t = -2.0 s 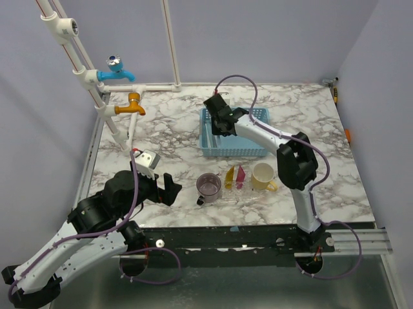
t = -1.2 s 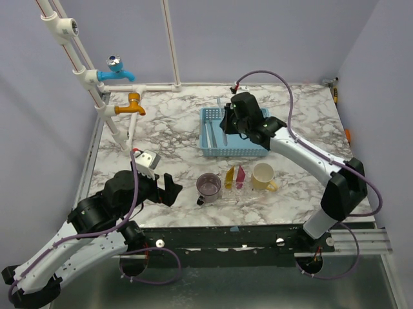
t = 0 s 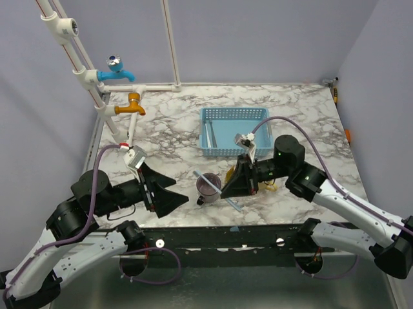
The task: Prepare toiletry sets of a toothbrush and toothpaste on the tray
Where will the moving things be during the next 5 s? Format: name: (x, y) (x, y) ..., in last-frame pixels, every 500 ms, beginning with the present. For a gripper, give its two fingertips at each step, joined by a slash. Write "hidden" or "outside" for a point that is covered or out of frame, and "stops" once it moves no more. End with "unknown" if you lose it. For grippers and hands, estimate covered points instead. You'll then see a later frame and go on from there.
light blue toothbrush: (217, 191) (210, 205) (204, 216) (203, 216) (202, 215) (203, 212) (207, 205) (212, 195) (216, 184) stops
robot's left gripper: (177, 182)/(189, 197) (182, 193)/(188, 214) (185, 200)/(188, 214) (187, 203)/(189, 210) (188, 205)/(188, 206) (189, 203)/(189, 204) (196, 198)/(196, 199) (204, 188)/(205, 189) (210, 176)/(211, 177) (215, 177)/(216, 178) (215, 181)/(216, 182)
robot's right gripper: (221, 195)/(220, 195) (211, 219)/(211, 218) (208, 220)/(208, 219) (206, 220)/(206, 219) (206, 220)/(205, 219) (208, 221)/(205, 211) (214, 195)/(219, 184) (229, 164)/(243, 160) (236, 157)/(251, 155) (240, 153)/(256, 152) (244, 152)/(260, 152)

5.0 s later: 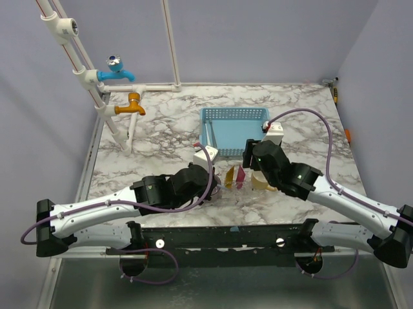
light blue toothbrush: (217, 184) hidden hidden hidden hidden hidden hidden hidden (228, 192) stops
robot's left gripper: (215, 181)/(216, 182) (221, 181)/(222, 182) (225, 180)/(226, 180) (228, 183)/(229, 183) (227, 182)/(228, 182) (227, 183)/(229, 184) (224, 181)/(231, 184) (220, 171)/(232, 177) (190, 161)/(206, 167) (168, 165)/(184, 171) (163, 168)/(179, 172)
robot's right gripper: (244, 153)/(260, 152) (245, 155)/(261, 155) (246, 158)/(262, 158) (245, 158)/(261, 158) (244, 159)/(260, 159) (244, 159)/(260, 159) (244, 159)/(260, 159) (236, 145)/(253, 145) (221, 134)/(236, 132) (210, 132)/(223, 131) (209, 133)/(218, 132)

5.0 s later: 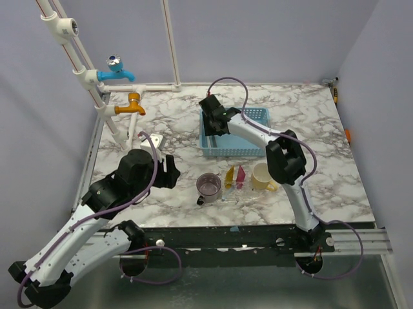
grey toothbrush: (213, 134) (213, 134) (215, 134) (217, 133) (219, 127) (222, 130) (222, 153) (215, 162) (204, 163) (199, 163) (197, 166)
robot's left gripper: (163, 168)/(179, 172) (164, 169)/(179, 174) (163, 169)/(179, 173) (163, 169)/(179, 173) (163, 169)/(178, 173) (165, 170)/(180, 174) (181, 175)/(192, 181) (198, 183)/(204, 188) (203, 186)/(206, 190) (205, 190)/(206, 193) (204, 193)/(204, 195)
robot's right gripper: (209, 133)/(218, 132) (212, 134)/(217, 133) (215, 134)/(215, 134) (217, 133)/(217, 133) (220, 119)/(220, 119) (221, 123)/(221, 123) (222, 151)/(222, 151) (217, 156)/(217, 156) (200, 160)/(200, 160) (196, 157)/(196, 157) (195, 161)/(195, 161)

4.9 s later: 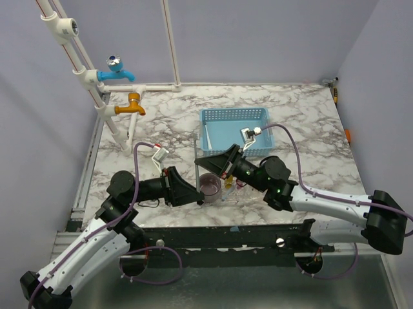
grey toothbrush: (197, 165) (197, 171) (197, 174) (186, 184) (179, 195) (182, 204) (183, 206) (187, 204) (204, 198) (220, 193) (239, 182)
robot's left gripper: (204, 193)/(204, 195) (205, 193)/(205, 194) (203, 195)/(203, 196) (193, 204)/(193, 206) (177, 222)/(178, 224) (175, 232)/(176, 234) (176, 232)/(176, 234) (176, 233)/(176, 235) (173, 215)/(180, 229) (171, 196)/(184, 212) (172, 194)/(185, 211)
robot's right gripper: (195, 160)/(195, 160) (196, 165)/(196, 165) (198, 167)/(200, 165) (194, 166)/(200, 160) (193, 186)/(197, 176) (187, 192)/(190, 181) (187, 196)/(189, 189) (187, 194)/(188, 194) (198, 197)/(198, 197) (228, 180)/(228, 180) (250, 166)/(251, 166)

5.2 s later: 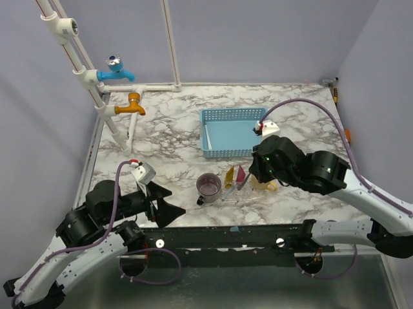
grey toothbrush: (246, 179) (247, 178) (247, 182) (245, 182) (246, 182) (246, 187) (246, 191) stops
robot's left gripper: (173, 193)/(185, 210) (173, 194)/(185, 211) (173, 194)/(185, 210) (173, 193)/(185, 210) (173, 193)/(185, 210) (173, 193)/(185, 210) (173, 193)/(186, 209) (172, 191)/(186, 207) (164, 172)/(185, 182) (157, 146)/(181, 150) (143, 129)/(168, 127)
robot's right gripper: (252, 168)/(253, 168) (251, 170)/(251, 170) (251, 177)/(251, 177) (250, 176)/(251, 175) (250, 177)/(251, 177) (250, 177)/(255, 176) (251, 173)/(260, 172) (246, 169)/(260, 167) (238, 158)/(263, 154) (261, 127)/(286, 130) (280, 114)/(303, 122)

